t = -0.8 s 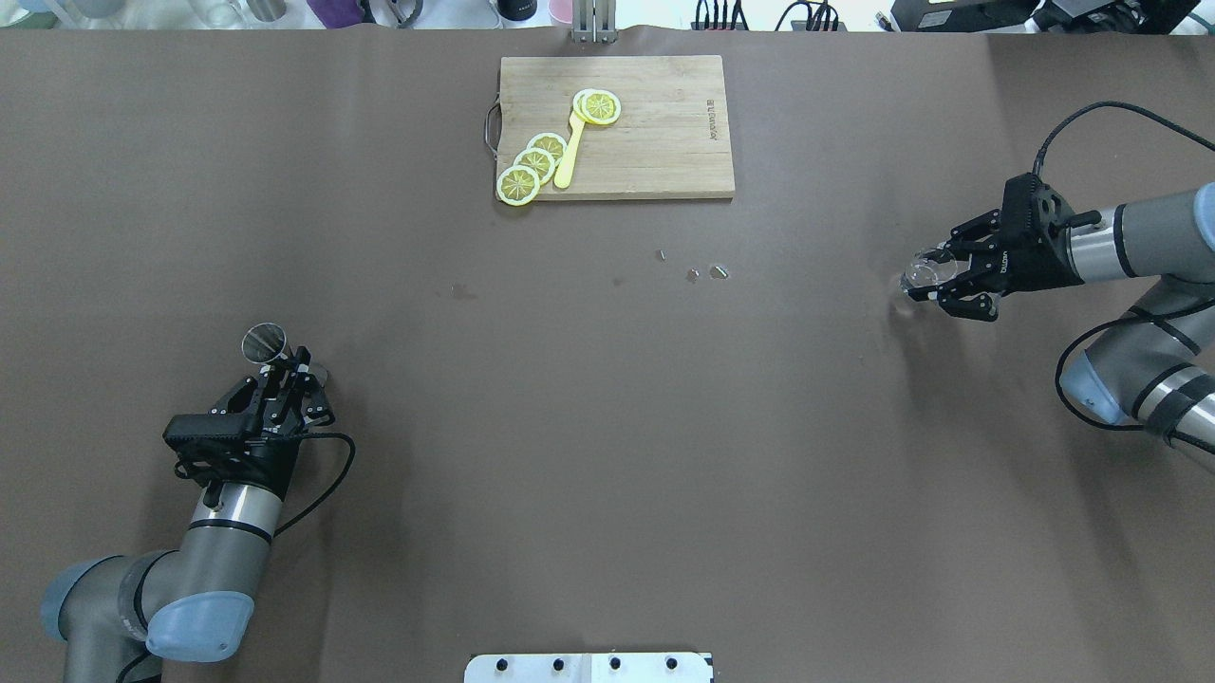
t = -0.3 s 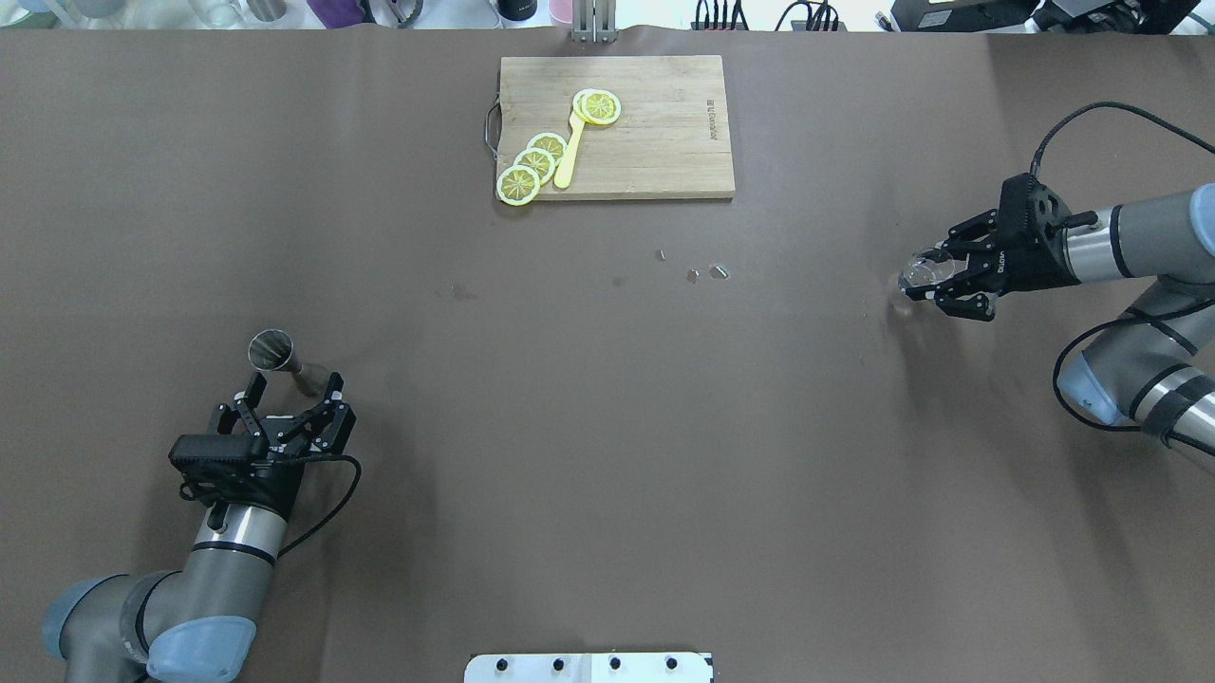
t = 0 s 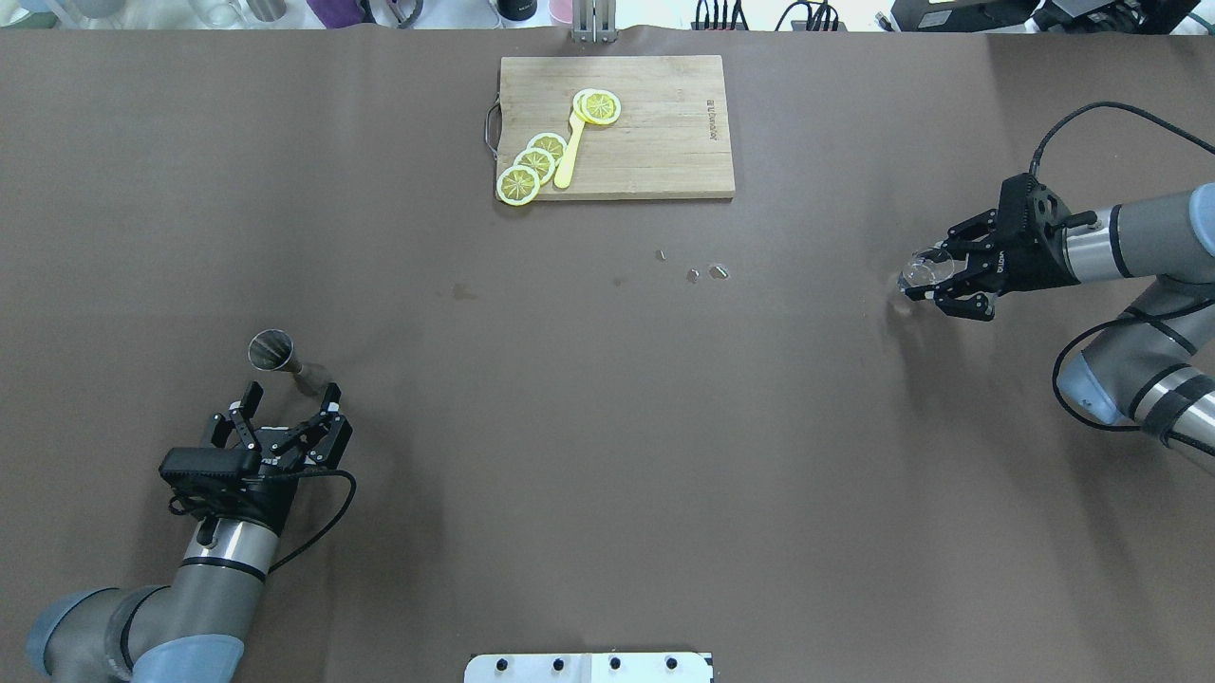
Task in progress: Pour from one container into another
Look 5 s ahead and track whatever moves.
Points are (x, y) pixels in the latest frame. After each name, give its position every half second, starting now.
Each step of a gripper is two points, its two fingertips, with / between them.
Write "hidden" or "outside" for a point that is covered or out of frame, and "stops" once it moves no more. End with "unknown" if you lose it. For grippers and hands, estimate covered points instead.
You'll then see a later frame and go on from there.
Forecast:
robot's left gripper: (262, 382)/(334, 384) (235, 380)/(311, 387) (211, 361)/(293, 370) (232, 309)/(316, 330) (254, 219)/(340, 246) (298, 171)/(386, 200) (245, 129)/(326, 156) (100, 138)/(176, 148) outside/(11, 200) outside outside
robot's right gripper: (902, 293)/(908, 262) (901, 294)/(907, 261) (900, 299)/(908, 256) (893, 298)/(903, 240) (879, 262)/(893, 205) (878, 173)/(902, 120) (944, 77)/(980, 31) (1009, 70)/(1055, 35) (1070, 90)/(1129, 68) (1124, 133)/(1191, 115) (1175, 155)/outside

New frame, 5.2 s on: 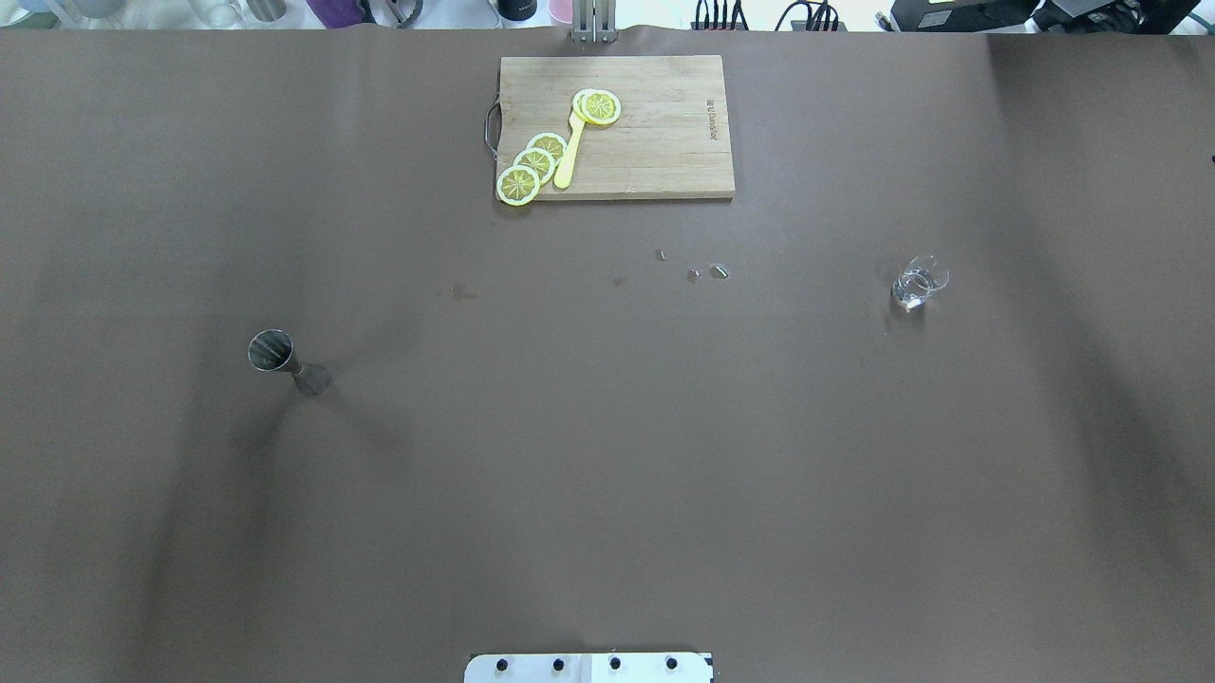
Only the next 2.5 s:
robot's right gripper: (1212, 169)/outside outside outside stops

